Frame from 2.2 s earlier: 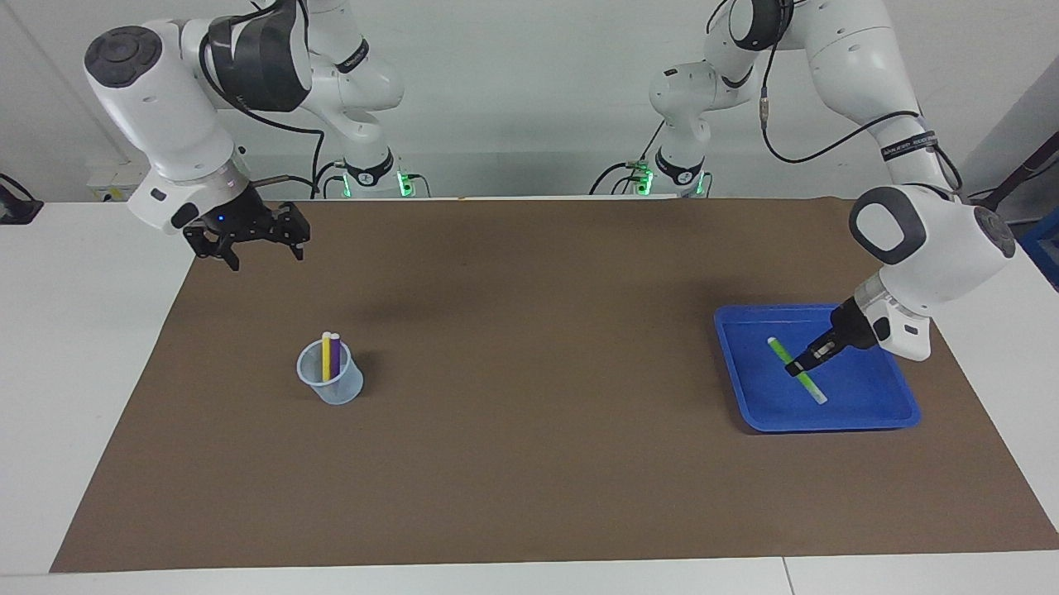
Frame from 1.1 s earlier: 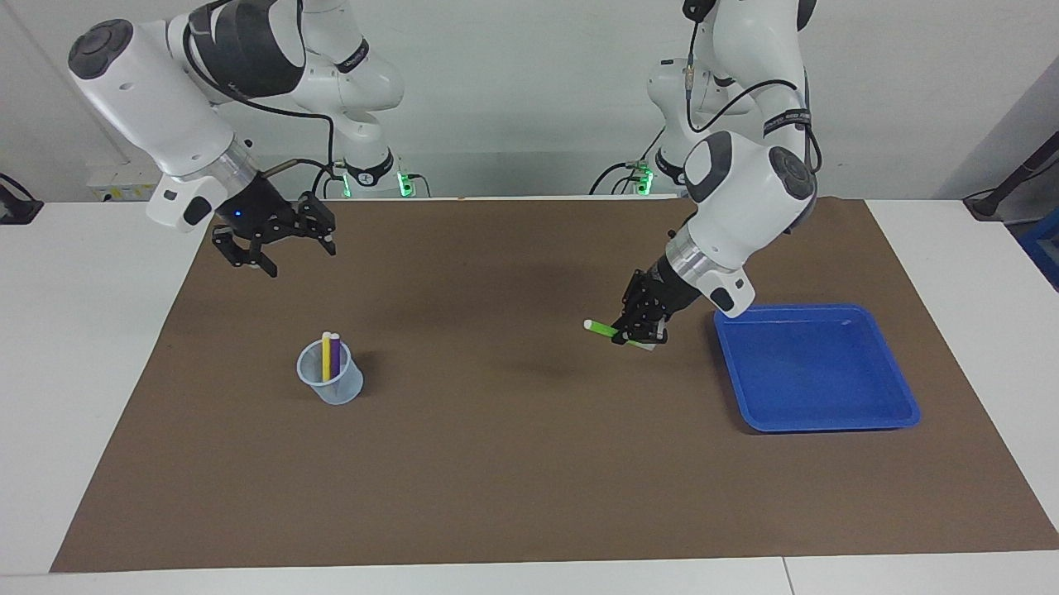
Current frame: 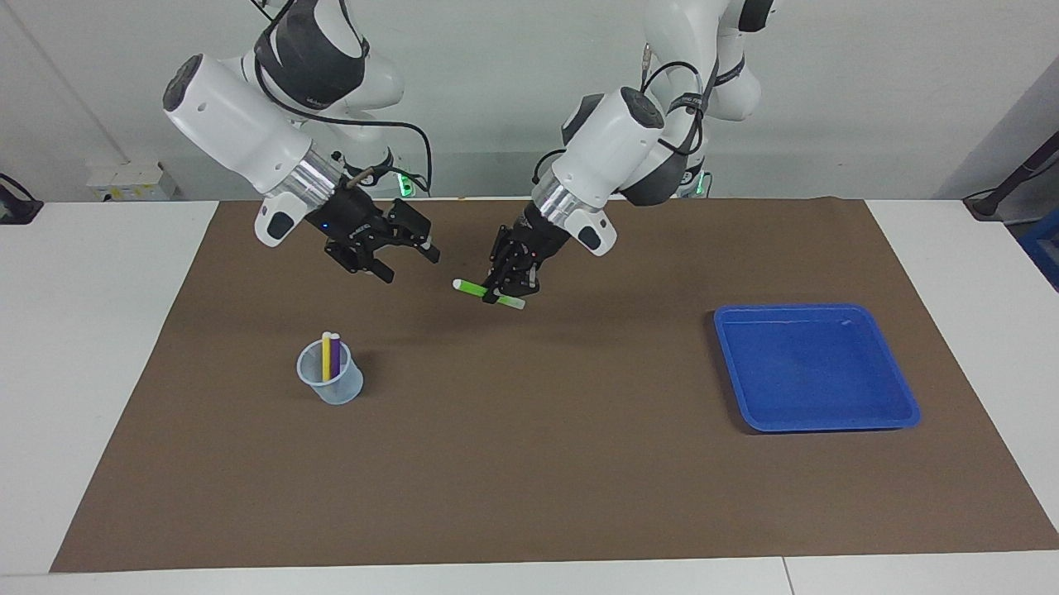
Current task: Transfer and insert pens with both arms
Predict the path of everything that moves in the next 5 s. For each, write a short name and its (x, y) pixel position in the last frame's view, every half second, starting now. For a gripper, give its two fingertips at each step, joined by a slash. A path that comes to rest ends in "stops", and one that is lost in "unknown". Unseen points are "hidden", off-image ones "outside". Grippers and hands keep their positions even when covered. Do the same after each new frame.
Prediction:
green pen: (490, 294) (458, 285) (456, 291) (454, 293) (453, 293) (453, 293) (453, 293) (436, 298) (381, 314) (319, 342) (317, 368)
robot's left gripper: (487, 302)/(485, 294) (457, 292)/(454, 285) (454, 297)/(450, 290) (452, 298)/(448, 292) (452, 299)/(448, 292) (452, 299)/(448, 293) (452, 300)/(448, 293) (476, 286)/(466, 266) (555, 321)/(544, 301) (634, 351)/(609, 319) (674, 351)/(657, 314)
robot's right gripper: (393, 278)/(436, 259) (413, 286)/(455, 267) (421, 288)/(449, 276) (423, 289)/(445, 279) (425, 294)/(443, 286) (433, 292)/(441, 288) (432, 292)/(441, 288) (423, 295)/(431, 291) (371, 310)/(381, 308) (291, 336)/(302, 333) (298, 363)/(309, 361)

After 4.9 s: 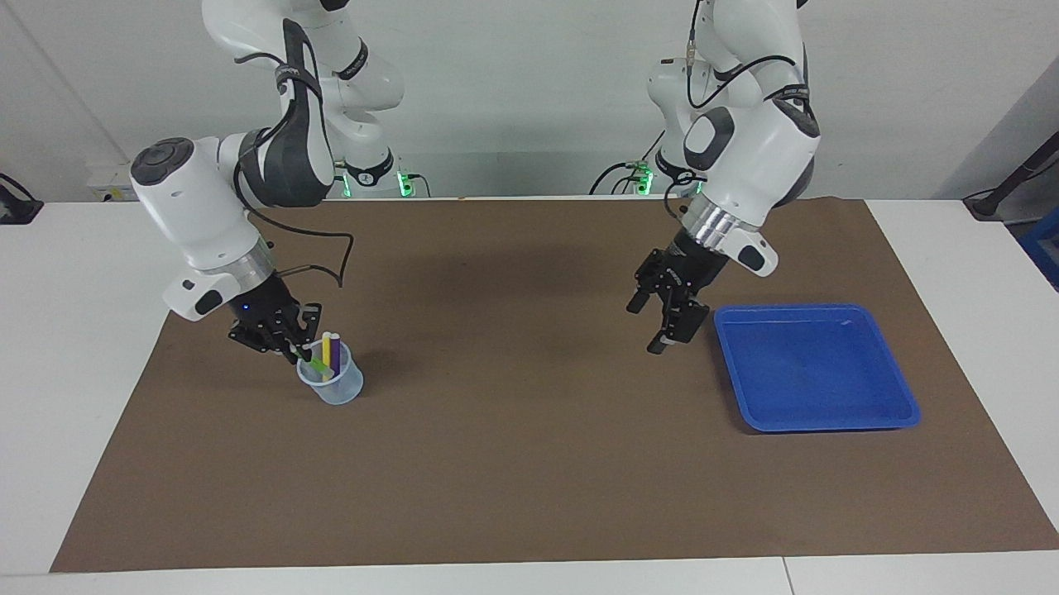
robot's left gripper: (654, 351)/(633, 314) (703, 341)/(698, 305) (726, 326)/(739, 294) (743, 306)/(773, 283) (761, 281)/(800, 266) (759, 256)/(800, 244) (758, 260)/(799, 247) (761, 263)/(802, 251) (760, 261)/(805, 253) (765, 257)/(811, 251) (766, 246)/(813, 242)
robot's right gripper: (297, 359)/(308, 357) (293, 367)/(315, 363) (248, 324)/(306, 313) (236, 261)/(297, 250) stops

